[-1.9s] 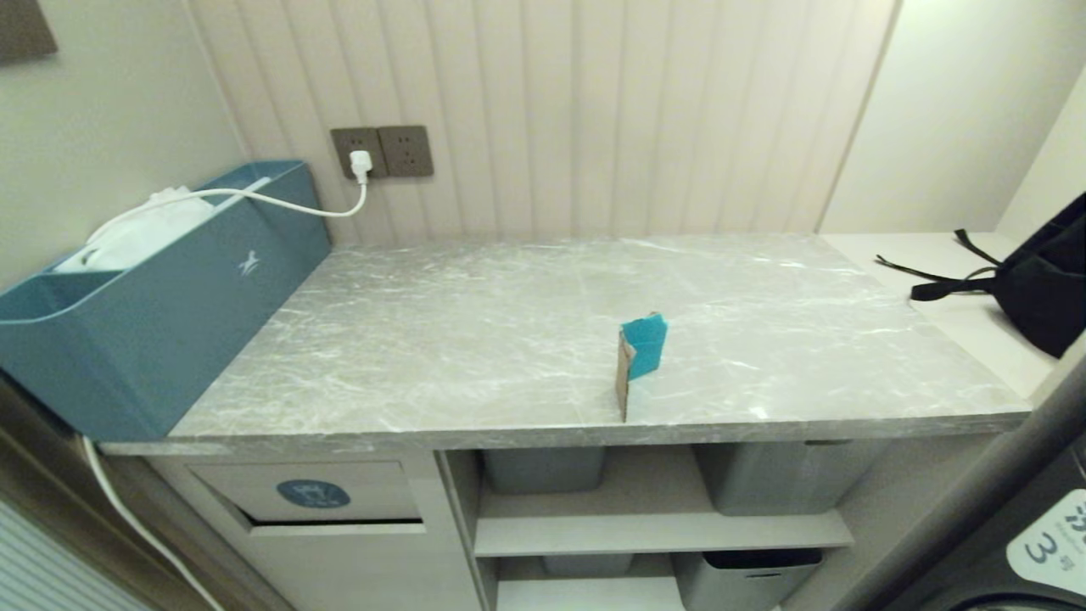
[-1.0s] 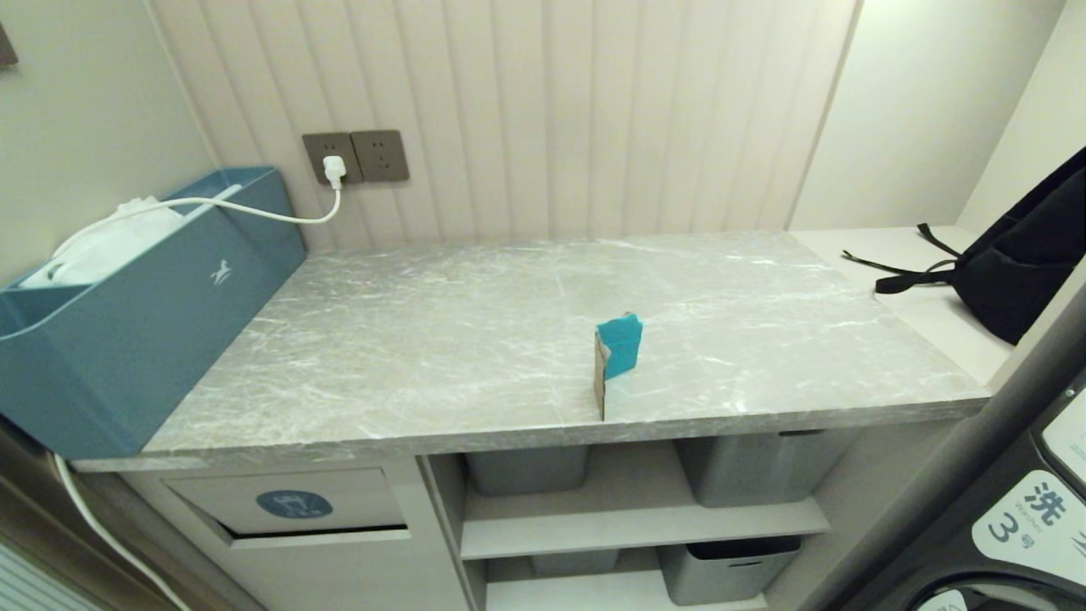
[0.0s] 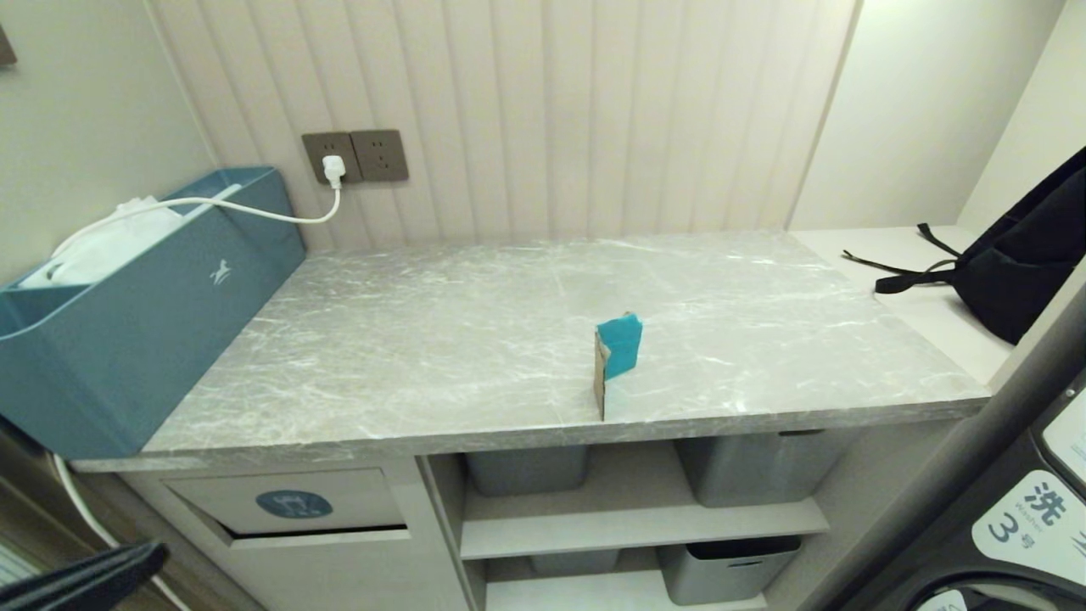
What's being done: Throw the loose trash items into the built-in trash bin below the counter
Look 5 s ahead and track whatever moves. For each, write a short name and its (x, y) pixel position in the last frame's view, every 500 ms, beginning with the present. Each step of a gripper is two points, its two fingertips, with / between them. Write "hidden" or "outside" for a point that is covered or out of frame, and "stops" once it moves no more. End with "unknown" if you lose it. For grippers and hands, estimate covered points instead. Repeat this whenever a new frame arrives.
teal cardboard scrap: (616, 356) (616, 356) (616, 356) (616, 356) (616, 356) (616, 356) (616, 356) (616, 356) (620, 352) (627, 344) (584, 307)
robot's left gripper: (192, 554)/(193, 557) (389, 495)/(390, 497) (515, 449)/(516, 451) (586, 417)/(587, 419) (611, 421)/(642, 443) (594, 399)/(655, 436) (583, 373)/(652, 410) (585, 364)/(649, 395) (617, 374)/(622, 376) (621, 371)/(623, 372) (585, 338)/(588, 339)

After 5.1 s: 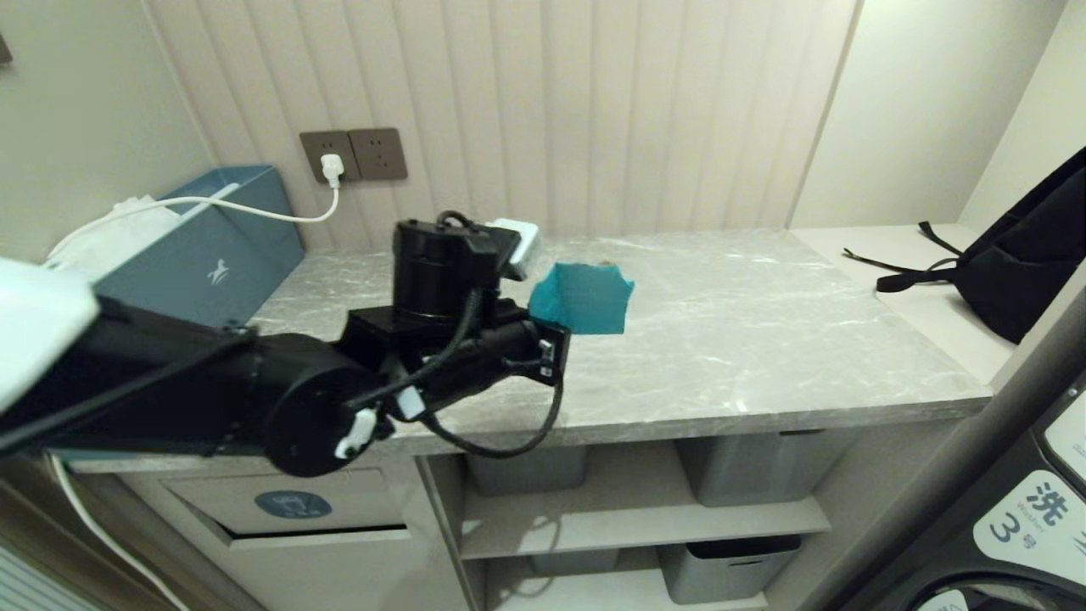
teal cardboard scrap: (579, 302) (354, 313) (143, 506) hidden hidden hidden hidden hidden hidden hidden hidden
trash bin flap with blue sticker: (292, 502) (292, 502) (292, 502) (292, 502) (292, 502) (292, 502) (284, 492) (264, 464) (241, 430) (213, 392) (194, 365)
robot's left gripper: (569, 333)/(572, 334) (358, 343)/(361, 344) (178, 526)/(181, 528) outside outside stops

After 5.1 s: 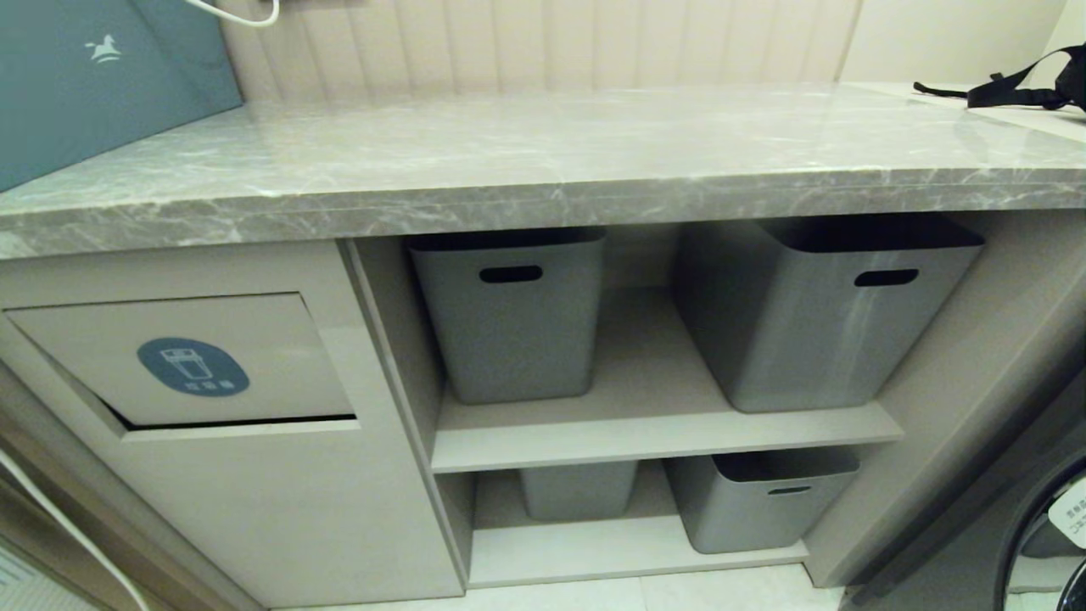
teal cardboard scrap: hidden hidden hidden hidden (117, 549) (171, 384) (290, 325) (327, 314) (351, 321) (369, 324) (381, 327)
trash bin flap with blue sticker: (192, 362) (204, 358) (277, 337) (407, 309) (402, 311) (402, 311) (402, 311) (403, 308) (404, 304) stops
robot's left gripper: outside outside outside outside (41, 607)/(45, 609) (219, 416)/(221, 414) (315, 359)/(316, 357) (348, 357)/(349, 355) (370, 356)/(370, 354) (385, 355)/(385, 353) (397, 346)/(398, 344)

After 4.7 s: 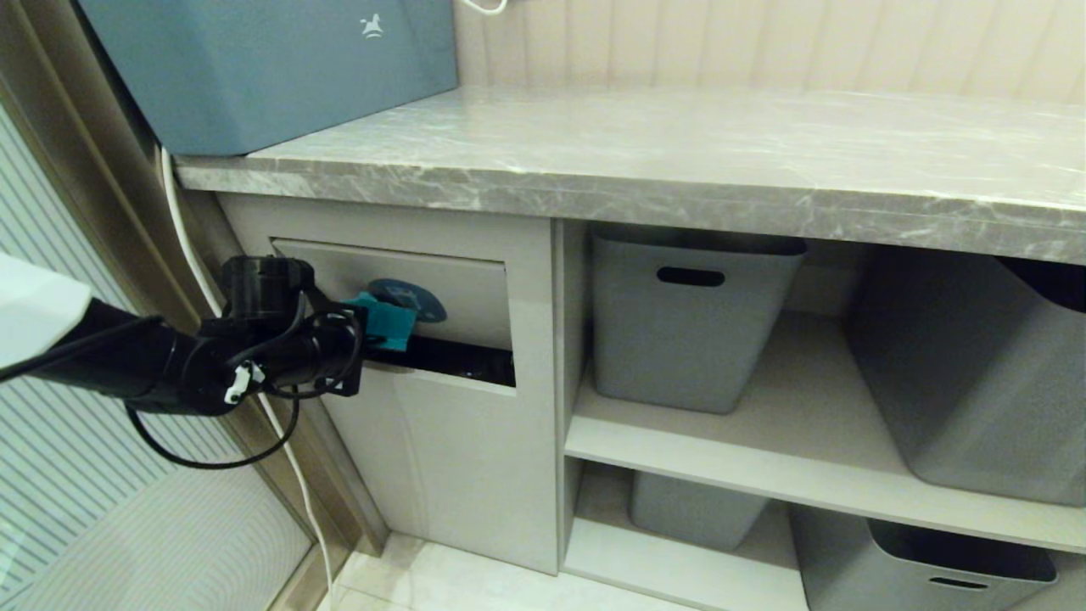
teal cardboard scrap: (377, 324) (385, 329) (393, 333) (399, 329) (404, 324) (404, 328) (402, 335) (405, 334) hidden hidden hidden
robot's left gripper: (391, 349)/(392, 346) (399, 348)/(399, 346) (400, 361)/(406, 336) (400, 365)/(410, 314) (401, 364)/(413, 306) (393, 376)/(406, 315) (386, 383)/(400, 319) (387, 374)/(402, 308) (387, 356)/(395, 318) (381, 347)/(381, 346) (361, 377)/(362, 375)

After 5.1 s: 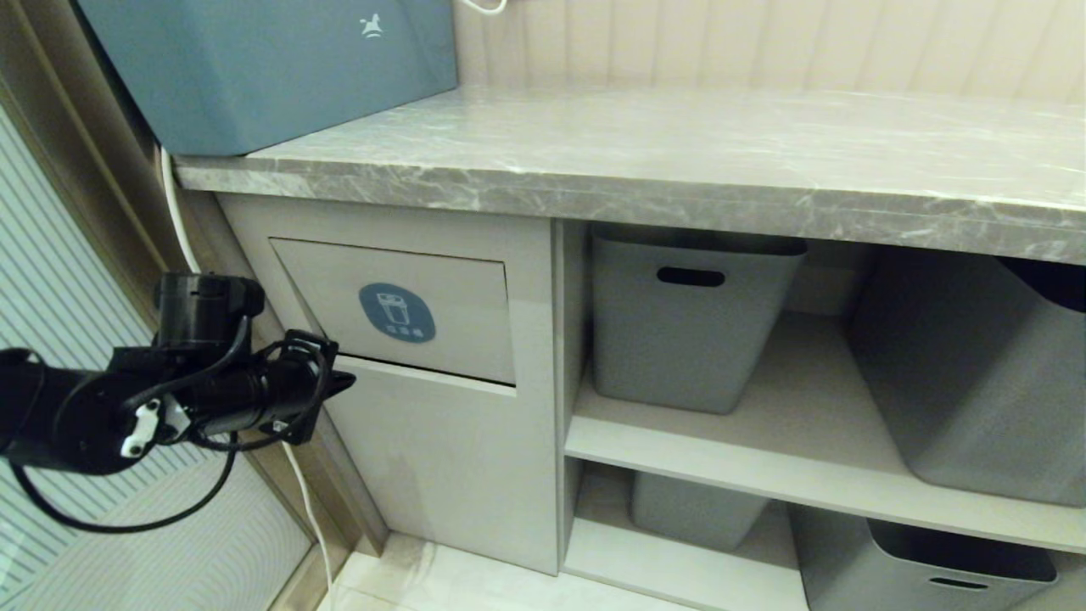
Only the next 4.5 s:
robot's left gripper: (358, 385)/(359, 383) (317, 444)/(318, 442) (253, 534)/(256, 534) outside outside outside outside outside outside outside

